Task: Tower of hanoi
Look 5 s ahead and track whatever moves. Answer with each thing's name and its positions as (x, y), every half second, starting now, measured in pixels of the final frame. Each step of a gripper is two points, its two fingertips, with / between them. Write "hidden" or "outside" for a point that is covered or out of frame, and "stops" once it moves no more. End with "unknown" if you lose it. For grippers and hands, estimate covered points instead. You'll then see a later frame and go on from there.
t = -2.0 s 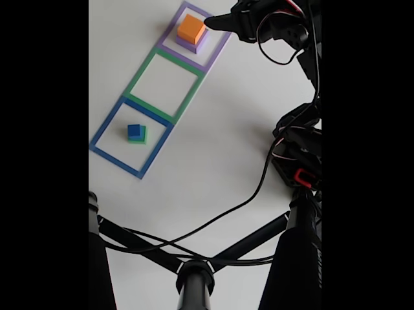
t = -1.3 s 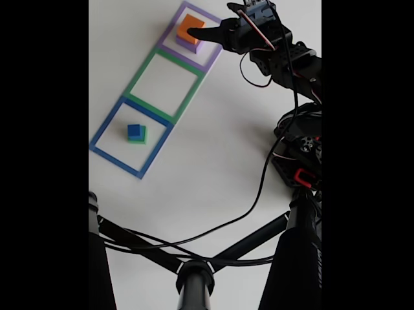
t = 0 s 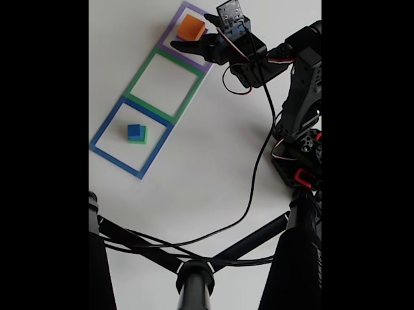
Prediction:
orange cube: (191, 29) (191, 29) (192, 28) (191, 23) (188, 14) (183, 10) (179, 34) (175, 58) (172, 78) (170, 80) (169, 81)
black robot gripper: (171, 43)/(204, 15) (173, 41)/(201, 18) (177, 36)/(202, 19) (180, 31)/(201, 18) (177, 23)/(197, 10) (174, 21)/(191, 8) (171, 46)/(188, 26) (168, 70)/(185, 45) (165, 90)/(180, 67) (163, 92)/(177, 71) (161, 92)/(176, 71)

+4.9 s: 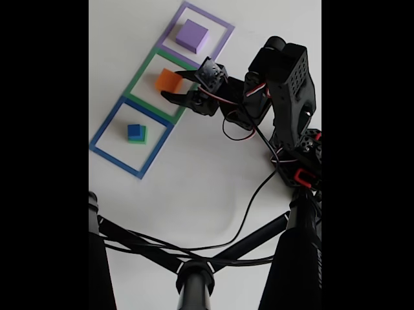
black robot gripper: (161, 93)/(175, 72) (161, 92)/(176, 70) (163, 86)/(177, 65) (168, 65)/(175, 52) (188, 63)/(192, 54) (188, 85)/(192, 69) (168, 113)/(172, 85) (147, 142)/(153, 102) (140, 151)/(145, 109) (136, 155)/(140, 113) (133, 160)/(135, 118)

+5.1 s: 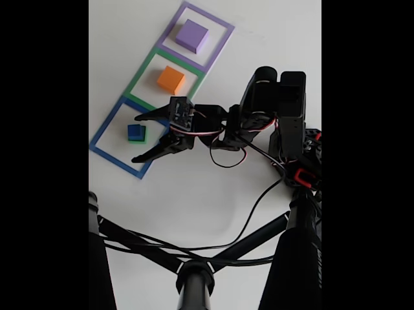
small blue cube: (135, 132) (135, 132) (135, 132) (134, 133) (139, 122) (152, 94) (166, 65) (191, 39) (224, 14) (213, 14) (202, 15)
black robot gripper: (132, 161)/(135, 119) (128, 160)/(130, 120) (126, 153)/(129, 123) (126, 144)/(129, 125) (132, 131)/(136, 114) (145, 104)/(152, 85) (158, 77)/(168, 55) (182, 50)/(195, 30) (213, 24)/(229, 7) (203, 19)/(218, 8) (192, 20)/(207, 10)

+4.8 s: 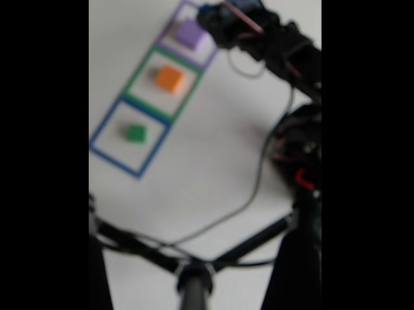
small blue cube: (206, 12) (195, 20) (194, 26) (195, 32) stops
black robot gripper: (197, 17)/(213, 8) (185, 23)/(199, 13) (186, 30)/(197, 19) (186, 35)/(197, 25) (179, 37)/(196, 23) (185, 25)/(201, 14) (200, 38)/(206, 30) (190, 88)/(193, 78) (174, 136)/(175, 119) (159, 150)/(161, 118) (152, 156)/(155, 113)

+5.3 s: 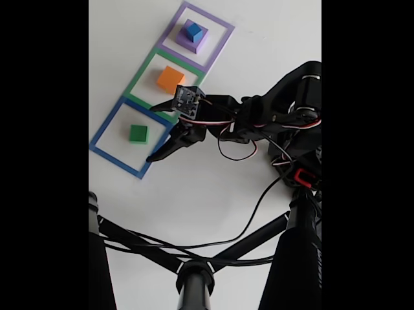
green cube: (139, 134) (139, 134) (139, 134) (139, 133) (140, 132) (138, 125) (151, 98) (178, 67) (193, 52) (180, 52) (172, 60)
black robot gripper: (147, 160)/(150, 109) (139, 163)/(141, 114) (136, 169)/(136, 121) (134, 159)/(136, 122) (133, 147)/(136, 122) (130, 135)/(134, 115) (142, 110)/(151, 88) (171, 80)/(183, 57) (184, 65)/(197, 43) (170, 62)/(183, 43) (160, 68)/(175, 50)

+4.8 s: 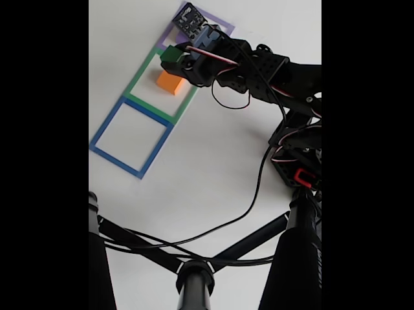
green cube: (172, 57) (171, 65) (170, 68) (169, 71) (170, 73) stops
black robot gripper: (161, 65)/(175, 46) (160, 72)/(174, 55) (159, 75)/(173, 58) (158, 78)/(171, 61) (159, 79)/(172, 62) (157, 81)/(171, 61) (165, 71)/(180, 51) (193, 42)/(207, 30) (221, 13)/(234, 8) (212, 12)/(241, 0) (187, 32)/(215, 12)

